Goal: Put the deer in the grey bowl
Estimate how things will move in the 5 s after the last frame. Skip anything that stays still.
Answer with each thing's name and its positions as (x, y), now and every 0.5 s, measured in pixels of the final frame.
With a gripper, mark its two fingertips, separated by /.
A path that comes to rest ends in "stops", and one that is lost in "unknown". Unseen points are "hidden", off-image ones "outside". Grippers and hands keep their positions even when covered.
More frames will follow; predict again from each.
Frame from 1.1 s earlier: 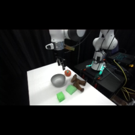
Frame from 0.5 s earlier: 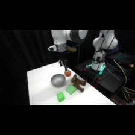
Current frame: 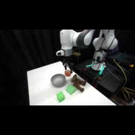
brown plush deer: (78, 83) (78, 83) (78, 83) (78, 83) (78, 83) (77, 82) (72, 79) (66, 75) (59, 70) (55, 76) (56, 77)
robot gripper: (66, 69)/(72, 73) (69, 73)/(76, 76) (72, 78)/(79, 80) (74, 81)/(80, 83) (74, 82)/(79, 85) (74, 82)/(77, 84) (69, 78)/(72, 79) (64, 73)/(66, 75) (58, 68)/(59, 70) (54, 73)/(56, 75) (54, 74)/(56, 76)

